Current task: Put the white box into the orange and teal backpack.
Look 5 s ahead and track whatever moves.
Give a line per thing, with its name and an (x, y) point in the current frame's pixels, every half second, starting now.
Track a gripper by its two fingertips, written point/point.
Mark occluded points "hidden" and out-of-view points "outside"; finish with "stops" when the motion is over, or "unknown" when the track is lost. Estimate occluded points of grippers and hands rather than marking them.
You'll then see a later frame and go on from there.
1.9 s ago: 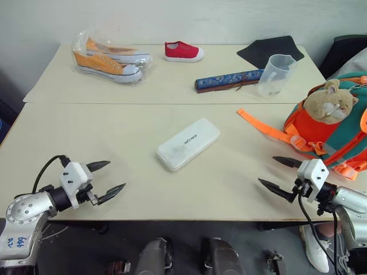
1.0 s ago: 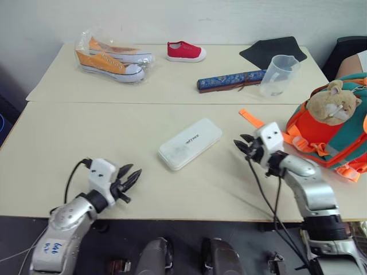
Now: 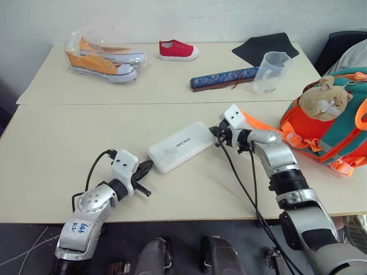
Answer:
white plastic box: (181, 147) (184, 162) (195, 175) (194, 174) (190, 170) (192, 165) (192, 165) (191, 166) (190, 167) (192, 170) (192, 166)
tan plush hamster keychain: (325, 101) (327, 102) (333, 105) (333, 105) (336, 107) stops
left gripper: (152, 160)/(154, 162) (148, 169)/(149, 171) (154, 180)/(154, 182) (152, 174)/(153, 175) (174, 172)/(179, 168) (180, 172)/(185, 169) (182, 172)/(186, 170) (180, 172)/(182, 170) (173, 164)/(176, 160) (170, 159)/(175, 154) (177, 161)/(181, 157)
right gripper: (210, 127)/(209, 129) (220, 158)/(220, 159) (235, 181)/(235, 183) (238, 177)/(238, 179) (227, 174)/(227, 175) (230, 176)/(230, 178) (238, 180)/(238, 182) (243, 184)/(243, 186) (238, 181)/(237, 183) (229, 176)/(229, 178) (228, 175)/(228, 177)

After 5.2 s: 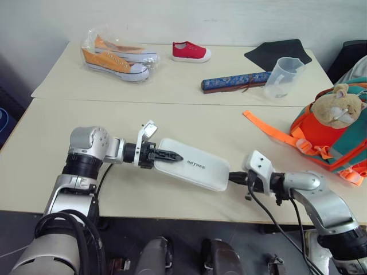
white plastic box: (192, 164) (190, 166) (189, 159) (185, 151) (156, 131) (143, 112) (195, 111) (219, 118) hidden hidden hidden
orange and teal backpack: (336, 124) (336, 124) (332, 122) (327, 119) (292, 123) (263, 132) (268, 134) (270, 136) (270, 137) (271, 136) (266, 132)
tan plush hamster keychain: (337, 108) (337, 108) (320, 101) (299, 94) (249, 101) (231, 127) (233, 131) (231, 138) (228, 138) (227, 128) (218, 110)
left gripper: (179, 162)/(183, 159) (173, 166)/(175, 169) (173, 160)/(175, 164) (170, 153)/(172, 157) (145, 133)/(148, 137) (131, 116)/(134, 120) (180, 115)/(181, 120) (221, 114)/(220, 126) (222, 109)/(218, 137) (196, 112)/(195, 139) (207, 103)/(209, 115)
right gripper: (227, 175)/(227, 176) (310, 171)/(291, 178) (316, 157)/(296, 162) (287, 133)/(276, 136) (241, 135)/(234, 137) (253, 161)/(247, 164) (253, 164)/(247, 167) (250, 167)/(244, 170) (248, 168)/(242, 172) (248, 166)/(243, 169) (246, 163)/(240, 166)

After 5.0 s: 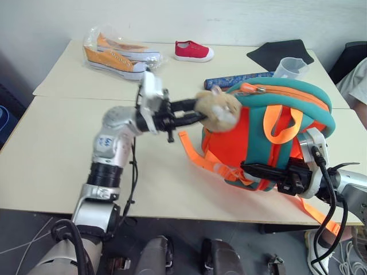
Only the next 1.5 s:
tan plush hamster keychain: (218, 110) (186, 111) (188, 131) (191, 124)
left gripper: (207, 103)/(209, 115) (178, 107)/(180, 113) (168, 130)/(173, 146) (130, 152)/(138, 175)
right gripper: (246, 163)/(240, 166) (250, 168)/(244, 171) (255, 164)/(247, 168) (305, 164)/(291, 183)

